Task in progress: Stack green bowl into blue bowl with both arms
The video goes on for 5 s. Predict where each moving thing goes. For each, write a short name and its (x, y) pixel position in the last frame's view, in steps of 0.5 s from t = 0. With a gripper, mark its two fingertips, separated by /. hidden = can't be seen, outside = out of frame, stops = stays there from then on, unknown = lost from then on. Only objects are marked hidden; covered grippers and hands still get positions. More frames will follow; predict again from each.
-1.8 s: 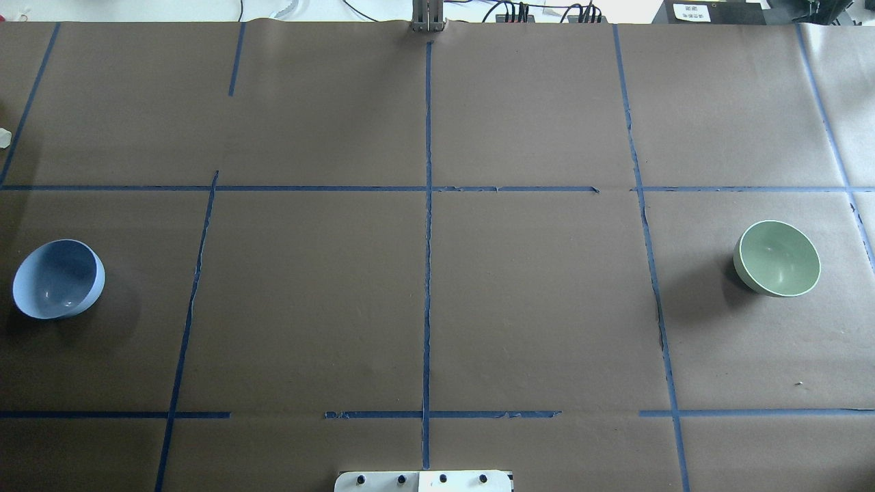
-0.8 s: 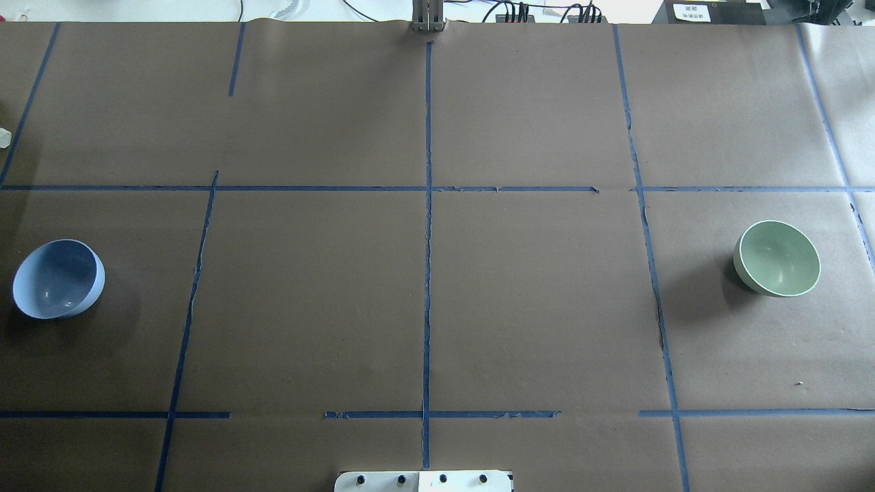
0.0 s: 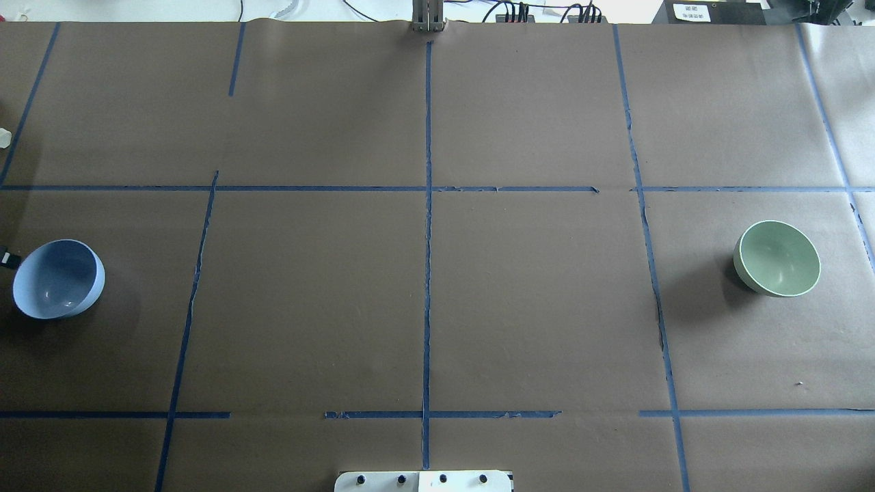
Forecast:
blue bowl: (59, 279) (60, 279) (87, 263) (168, 229) (283, 248) (397, 266) (428, 271) stops
robot's left gripper: (5, 283)/(46, 289) (39, 296)/(78, 299) (76, 292)/(80, 292) (173, 241)/(175, 240) (353, 268)/(355, 267) (403, 284)/(406, 283) (373, 264)/(400, 262) (169, 193)/(221, 208) outside outside outside
robot's right gripper: outside outside outside outside outside outside outside outside (860, 210)/outside (857, 233)/outside (804, 253)/(844, 255)

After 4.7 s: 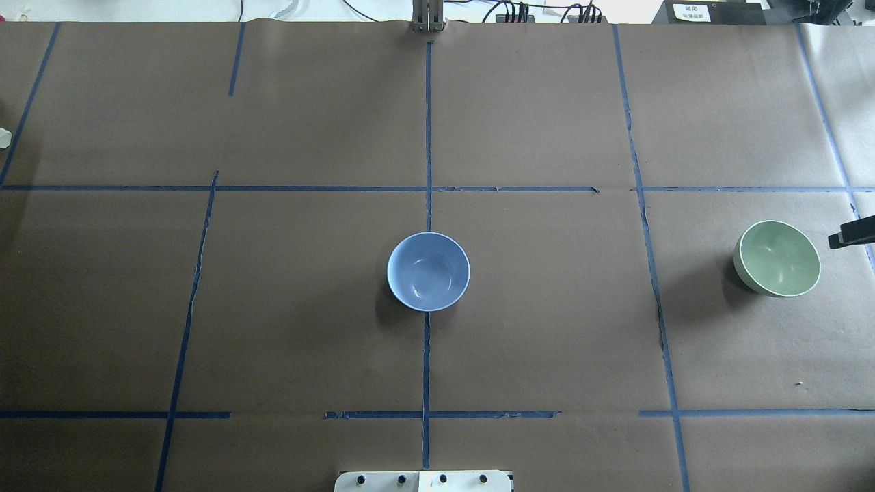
green bowl: (777, 258) (777, 258) (775, 257) (728, 227) (618, 204) (476, 228) (427, 256) (427, 267) stops
robot's right gripper: (833, 242)/outside (801, 258)/(829, 259) (804, 257)/(813, 258) (767, 230)/(769, 230) (648, 198)/(650, 198) (496, 239)/(498, 240) (464, 270)/(466, 271) (461, 281)/(465, 282) (471, 234)/(510, 247) (611, 168)/(665, 169) (831, 175)/outside

